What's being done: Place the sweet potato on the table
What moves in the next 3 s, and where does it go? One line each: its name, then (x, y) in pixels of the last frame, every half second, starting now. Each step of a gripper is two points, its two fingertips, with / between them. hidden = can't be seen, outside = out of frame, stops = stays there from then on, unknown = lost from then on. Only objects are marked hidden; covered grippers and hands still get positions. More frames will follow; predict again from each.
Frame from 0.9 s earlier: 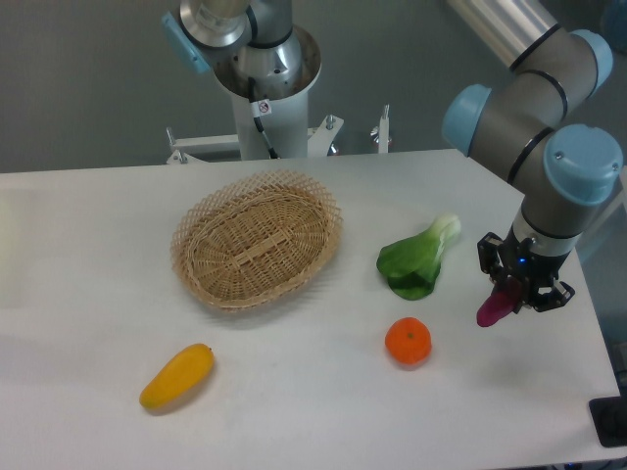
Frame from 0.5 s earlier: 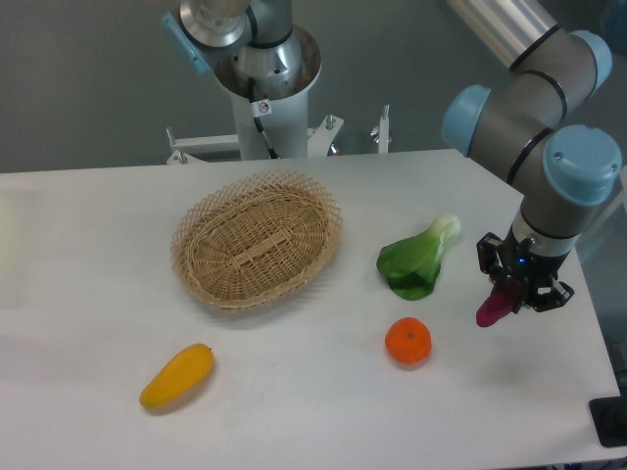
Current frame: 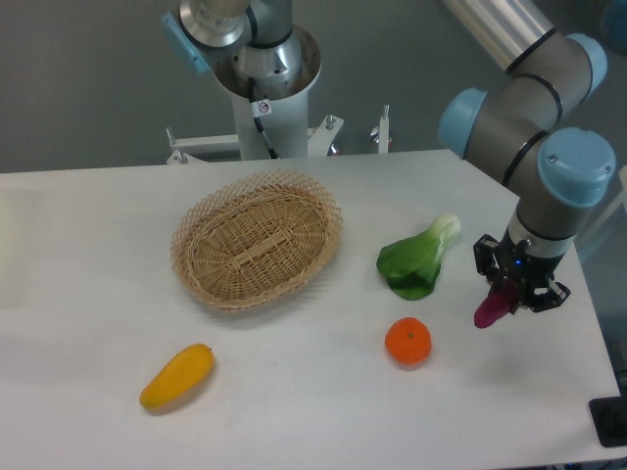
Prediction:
purple sweet potato: (496, 305) (480, 304) (461, 304) (462, 304) (469, 305) stops
gripper: (511, 306)/(498, 296) (497, 305)/(484, 296) (468, 301)/(459, 293) (479, 303)/(467, 294) (502, 313)/(458, 283) (527, 318)/(479, 288) (537, 312)/(488, 279)

